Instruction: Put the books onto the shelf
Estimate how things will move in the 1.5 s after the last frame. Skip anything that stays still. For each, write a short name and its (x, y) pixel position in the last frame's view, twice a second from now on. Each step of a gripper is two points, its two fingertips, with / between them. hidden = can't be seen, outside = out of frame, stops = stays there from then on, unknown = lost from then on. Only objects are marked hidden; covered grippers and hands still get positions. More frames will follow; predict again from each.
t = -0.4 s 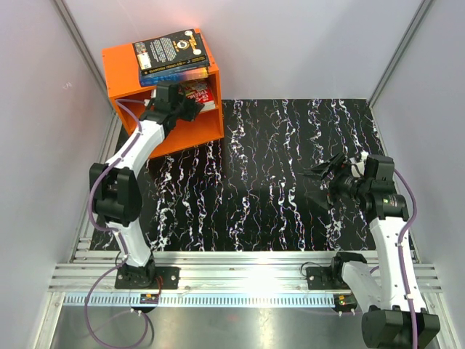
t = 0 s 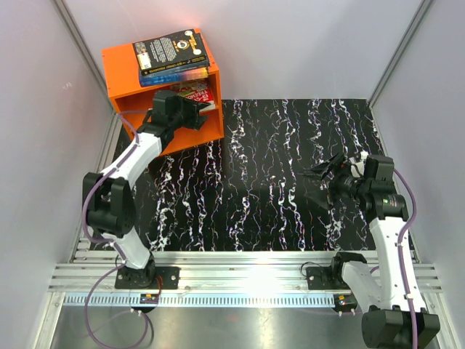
robot's left gripper: (208, 115)/(209, 104) (189, 144)/(206, 126) (115, 161)/(144, 150) (87, 173)/(119, 161)
robot's right gripper: (300, 173)/(306, 193) (313, 144)/(325, 156) (322, 179)/(335, 187) (324, 180)/(337, 190)

